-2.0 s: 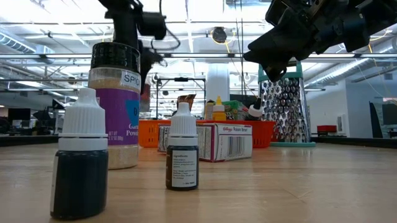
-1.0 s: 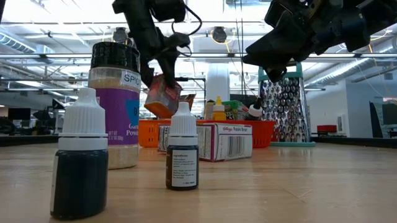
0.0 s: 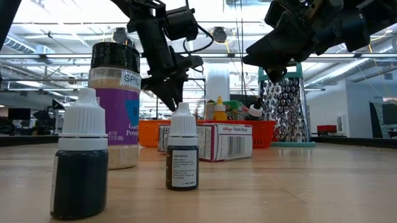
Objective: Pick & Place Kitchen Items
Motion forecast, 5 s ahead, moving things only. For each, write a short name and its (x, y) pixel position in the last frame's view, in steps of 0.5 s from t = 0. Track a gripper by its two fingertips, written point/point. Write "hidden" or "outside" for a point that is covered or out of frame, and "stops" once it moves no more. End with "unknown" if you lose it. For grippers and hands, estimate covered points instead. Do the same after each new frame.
red spice tin: (169, 131) (169, 126) (164, 126) stops
small Raisin Bran cereal box: (205, 142) (205, 142) (205, 142) (205, 142) (203, 142) (202, 142) (201, 142) (197, 141) (197, 140) (202, 138) (201, 141)
brown snack pouch: (194, 123) (190, 116) (186, 116) stops
robot's left gripper: (175, 112)/(181, 110) (168, 105)/(173, 103) (166, 86)/(170, 83) stops
robot's right gripper: (248, 52)/(245, 59) (248, 53)/(245, 60) (254, 82)/(251, 89) (237, 106)/(237, 113) (228, 116)/(229, 123) (232, 119)/(233, 125) (228, 116)/(229, 122) (221, 124)/(222, 130) (227, 133)/(228, 135) (230, 126)/(230, 126) (237, 96)/(237, 96)

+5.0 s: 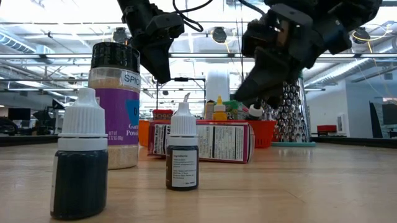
small Raisin Bran cereal box: (201, 141) (201, 141) (201, 141) (193, 142) (191, 140) (204, 114) (223, 71) (229, 51) (225, 39) (221, 31) (217, 26)
robot's left gripper: (165, 83)/(169, 81) (166, 83)/(169, 81) (166, 83)/(169, 81) (166, 83)/(169, 81) (166, 83)/(169, 81) (172, 80)/(176, 78) (174, 48)/(177, 45) (188, 37)/(190, 33) (193, 23)/(195, 17) (190, 25)/(193, 18) (188, 28)/(194, 10)
robot's right gripper: (237, 96)/(237, 96) (231, 103)/(232, 114) (226, 108)/(226, 123) (208, 130)/(209, 142) (212, 140)/(212, 141) (220, 102)/(220, 102) (235, 62)/(235, 62) (240, 39)/(240, 39) (235, 27)/(235, 27) (232, 26)/(232, 26) (230, 21)/(230, 21)

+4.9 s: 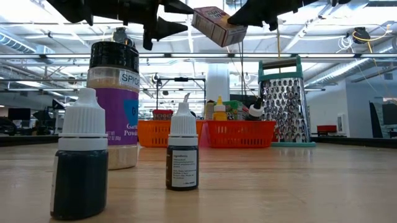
small Raisin Bran cereal box: (219, 26) (210, 27) (208, 29) (204, 37) (194, 57) (187, 77) (189, 98) (191, 112) (190, 115) (184, 121) (182, 123)
robot's left gripper: (188, 27)/(194, 12) (186, 27)/(194, 8) (192, 30)/(199, 13) (193, 29)/(195, 25) (184, 46)/(186, 44) (179, 66)/(181, 65) (185, 86)/(188, 86) (192, 99)/(195, 100) (189, 100)/(191, 100) (186, 99)/(195, 100) (184, 88)/(193, 89)
robot's right gripper: (230, 21)/(230, 21) (221, 24)/(221, 24) (219, 25)/(219, 25) (220, 31)/(220, 31) (228, 42)/(232, 45) (230, 49)/(234, 51) stops

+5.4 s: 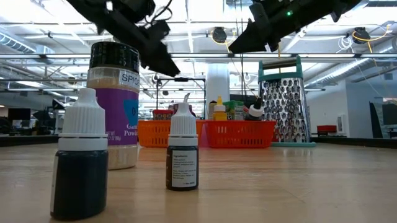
garlic powder jar with purple label: (113, 106) (113, 106) (113, 106) (114, 106) (117, 104) (113, 105) (113, 105) (115, 105) (129, 99) (134, 68) (133, 73)
robot's left gripper: (176, 76)/(180, 73) (169, 49)/(163, 41) (140, 48)/(125, 32) (123, 52)/(100, 30) (126, 72)/(98, 43) (123, 62)/(89, 31) (128, 72)/(96, 41) (145, 82)/(121, 62) (153, 75)/(140, 61) (142, 49)/(142, 42) (140, 62)/(146, 59)
robot's right gripper: (231, 49)/(234, 51) (231, 49)/(234, 51) (231, 49)/(234, 51) (231, 49)/(234, 51) (231, 48)/(234, 51) (231, 49)/(234, 51) (231, 49)/(234, 51) (231, 49)/(234, 51) (235, 59)/(238, 61) (233, 54)/(236, 56) (233, 54)/(236, 56)

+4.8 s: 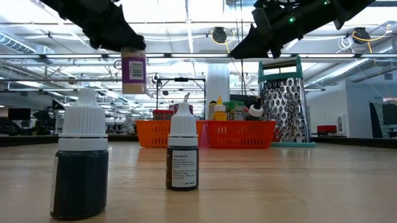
red spice tin: (163, 126) (163, 126) (163, 126) (169, 126) stops
garlic powder jar with purple label: (133, 65) (132, 85) (141, 93) (153, 104) (156, 114) (152, 120) stops
robot's left gripper: (142, 53)/(146, 48) (140, 74)/(146, 72) (143, 86)/(150, 84) (160, 91)/(167, 89) (162, 102)/(171, 99) (163, 100)/(172, 97) (159, 70)/(163, 62) (150, 45)/(141, 25) (143, 37)/(132, 15) stops
robot's right gripper: (233, 54)/(236, 56) (233, 54)/(236, 56) (233, 54)/(236, 56) (233, 54)/(236, 57) (233, 55)/(236, 57) (233, 55)/(236, 57) (230, 41)/(230, 47) (232, 19)/(228, 28) (239, 45)/(229, 57) (229, 88)/(215, 99) (208, 130)/(195, 136)

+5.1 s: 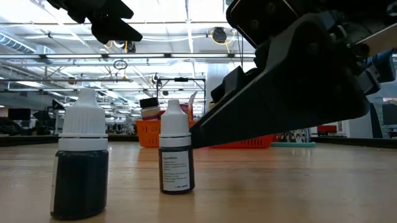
dropper bottle with brown and white label: (176, 148) (178, 149) (176, 149) (179, 141) (204, 97) (233, 69) (235, 72) (236, 83) (236, 83) hidden hidden
robot's left gripper: (143, 37)/(133, 15) (143, 37)/(133, 15) (143, 37)/(133, 15) (143, 37)/(133, 16) (143, 37)/(133, 16) (143, 38)/(135, 18) (144, 38)/(137, 19) (144, 38)/(137, 19) (144, 38)/(137, 19) (143, 38)/(136, 18) (116, 31)/outside
robot's right gripper: (208, 130)/(195, 136) (205, 138)/(190, 144) (176, 148)/(162, 154) (157, 160)/(153, 162) (193, 103)/(192, 105) (229, 70)/(230, 72) (229, 77)/(231, 79) (232, 85)/(234, 86) (231, 85)/(234, 86) (230, 83)/(235, 84) (226, 78)/(230, 81)

